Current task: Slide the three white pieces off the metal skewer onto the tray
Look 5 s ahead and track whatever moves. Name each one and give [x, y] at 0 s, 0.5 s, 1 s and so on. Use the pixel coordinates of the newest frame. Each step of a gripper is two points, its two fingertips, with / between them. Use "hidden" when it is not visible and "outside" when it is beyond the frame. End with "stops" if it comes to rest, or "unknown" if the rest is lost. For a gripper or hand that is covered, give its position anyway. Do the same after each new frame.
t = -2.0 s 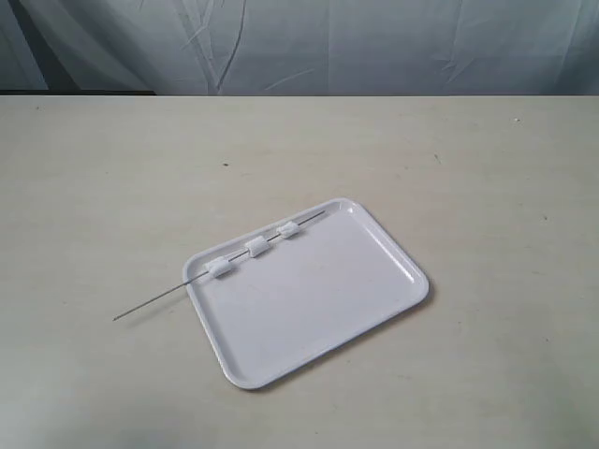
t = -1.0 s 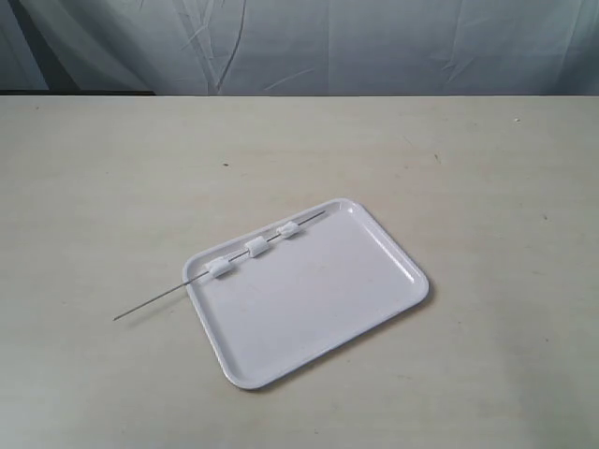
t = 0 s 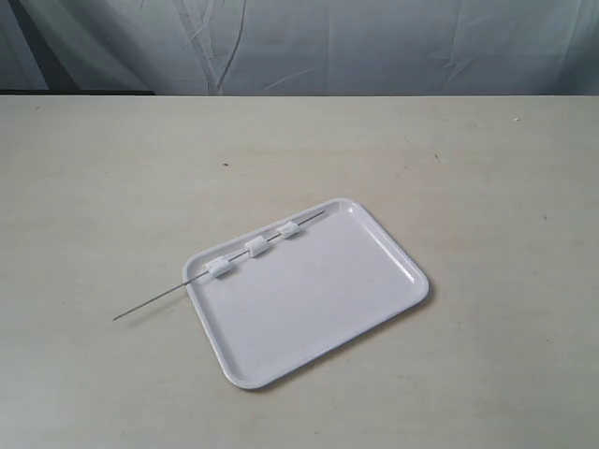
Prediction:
metal skewer: [219, 266] [219, 266] [219, 266] [219, 266] [219, 266] [219, 266] [219, 266] [219, 266] [220, 266] [216, 275] [204, 295]
white foam piece: [288, 229] [288, 229] [288, 229] [288, 229] [288, 229] [288, 229] [288, 229] [288, 229] [290, 232] [288, 235] [276, 234]
white foam piece: [256, 246] [256, 246] [256, 246] [256, 246] [256, 246] [256, 246] [256, 246] [256, 246] [258, 248] [256, 253] [246, 259]
white foam piece: [218, 267] [218, 267] [218, 267] [218, 267] [218, 267] [218, 267] [218, 267] [218, 267] [218, 268] [216, 276] [207, 292]
robot's left gripper: outside outside outside [149, 166]/[150, 167] outside [104, 271]/[117, 289] [128, 287]/[134, 311] [154, 304]/[161, 324] [157, 302]/[162, 315] [154, 299]/[155, 300] [144, 337]/[146, 338]
robot's right gripper: outside outside [496, 82]/[497, 82] [465, 137]/[466, 137] [463, 135]/[463, 134] [446, 141]/[447, 141] [425, 173]/[426, 173] [407, 198]/[408, 198] [401, 191]/[401, 191] [391, 246]/[420, 247] [301, 218]/[327, 237]

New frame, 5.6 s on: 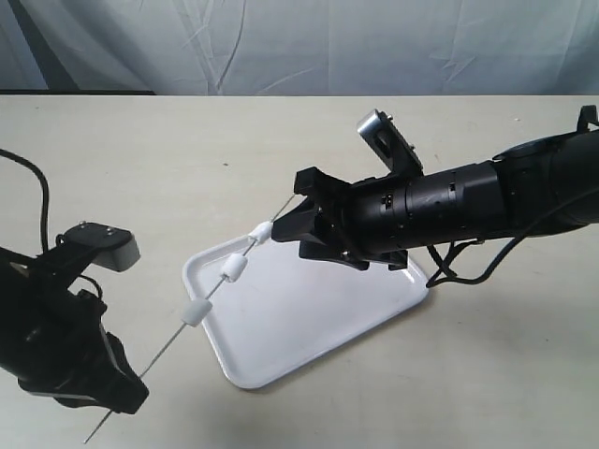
metal skewer: [190, 319] [197, 320] [204, 321] [206, 324] [204, 338] [203, 349] [202, 354] [202, 350] stops
white foam piece: [234, 267] [243, 263] [252, 259] [255, 262] [248, 277] [243, 289] [241, 293] [239, 290] [236, 287] [237, 284] [237, 296]
white foam piece: [197, 311] [205, 310] [214, 308] [217, 312] [210, 330] [206, 344] [205, 349] [203, 348] [200, 347] [202, 344] [200, 353]
robot's left gripper: [141, 399]/[142, 400] [165, 391]/[166, 392] [163, 403]/[164, 404] [161, 410]/[162, 411] [153, 438]/[154, 439] outside outside outside outside outside outside
robot's right gripper: [272, 232]/[299, 250] [266, 227]/[293, 246] [263, 223]/[288, 242] [268, 227]/[283, 238] [269, 229]/[281, 237] [273, 230]/[280, 235] [272, 233]/[279, 237] [271, 230]/[280, 237] [273, 218]/[280, 222] [280, 210]/[287, 214] [291, 192]/[298, 196]

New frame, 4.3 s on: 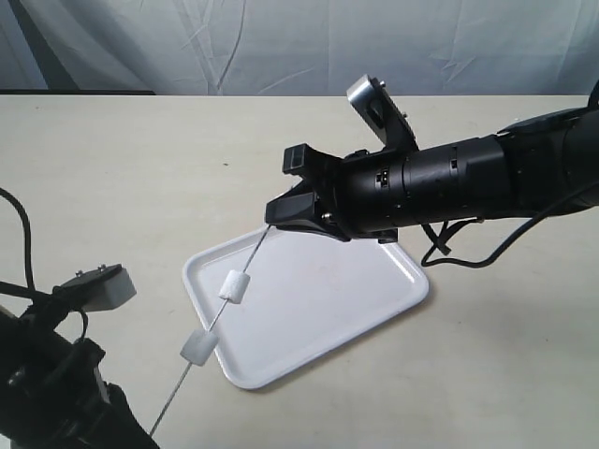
metal skewer: [199, 348] [203, 344] [205, 356] [198, 342] [200, 322] [208, 309] [224, 306] [232, 303] [206, 303] [198, 303] [183, 302]
white foam piece: [234, 286] [241, 282] [230, 318] [233, 292] [231, 266] [237, 249] [253, 246] [262, 229] [241, 160] [254, 148] [305, 210]
white foam piece: [199, 347] [206, 340] [192, 374] [196, 346] [202, 317] [213, 298] [230, 294] [238, 293] [205, 307] [196, 309] [183, 303]
robot's left gripper: outside outside outside outside [155, 411]/[157, 411] [199, 389]/[200, 389] [207, 409]/[208, 410] [211, 400]/[213, 400] [192, 437]/[193, 438] [192, 440]/[193, 440] [172, 420]/[173, 420]
robot's right gripper: [272, 212]/[279, 216] [285, 204]/[293, 208] [319, 157]/[326, 161] [316, 202]/[323, 205] [311, 256]/[327, 262] [262, 248]/[290, 260] [251, 240]/[278, 252] [255, 236]/[267, 242] [229, 147]/[241, 155] [231, 95]/[244, 103] [296, 212]/[310, 212]

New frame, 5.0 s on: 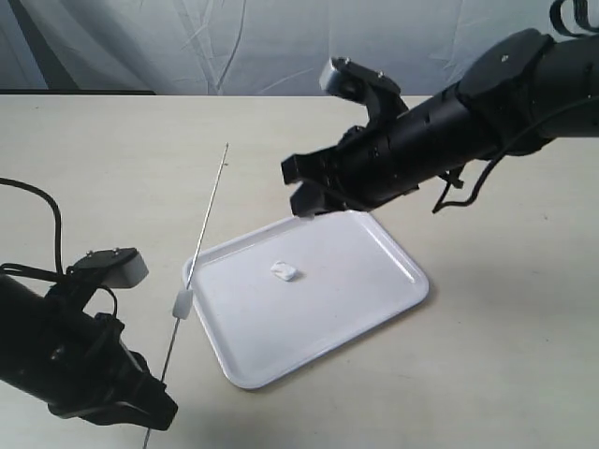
metal skewer: [183, 302] [196, 302] [207, 275] [216, 264] [226, 253] [228, 252] [210, 284] [191, 305] [183, 310] [174, 306] [185, 306]
white foam piece: [305, 210] [326, 288] [302, 289] [302, 289] [302, 289] [302, 289] [302, 289] [302, 289] [302, 289] [302, 289] [295, 287]
white foam piece: [183, 303] [196, 303] [208, 273] hidden hidden hidden hidden [226, 152] hidden [324, 276] [343, 282]
robot's left gripper: [172, 420]/[173, 420] [185, 426]/[186, 426] [193, 394]/[195, 394] [211, 383]/[212, 383] [230, 367]/[231, 368] [229, 363]/[229, 363] [203, 410]/[204, 410] outside outside [155, 441]/[156, 441] [163, 441]/[164, 441]
robot's right gripper: [296, 212]/[310, 212] [314, 272]/[336, 273] [237, 264]/[260, 271] [215, 249]/[233, 260] [213, 242]/[230, 253] [216, 239]/[225, 246] [215, 214]/[224, 221] [209, 151]/[221, 158] [249, 143]/[263, 147] [310, 256]/[324, 254] [299, 264]/[330, 262]

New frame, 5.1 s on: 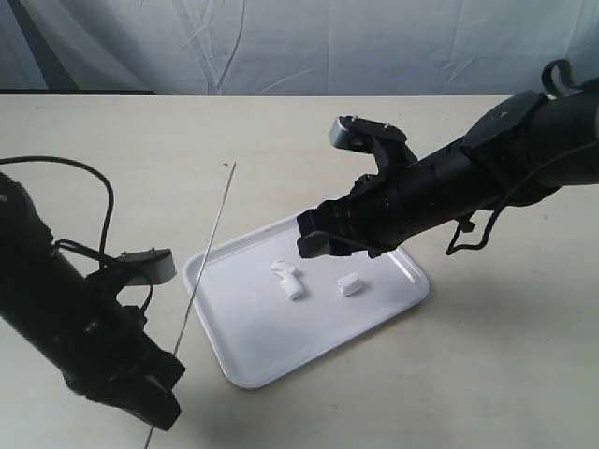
metal skewer: [190, 307] [206, 318] [212, 323] [215, 325] stops
robot's left gripper: [173, 424]/[174, 424] [181, 415]/[182, 415] [190, 414]/[191, 414] [174, 417]/[199, 419] [171, 376]/[193, 384] [48, 193]/[76, 222] outside outside stops
robot's right gripper: [298, 251]/[329, 249] [302, 194]/[335, 183] [300, 202]/[332, 191] [301, 207]/[332, 195] [313, 266]/[339, 246] [353, 258]/[376, 209] [444, 354]/[469, 290] [457, 327]/[489, 283] outside outside outside

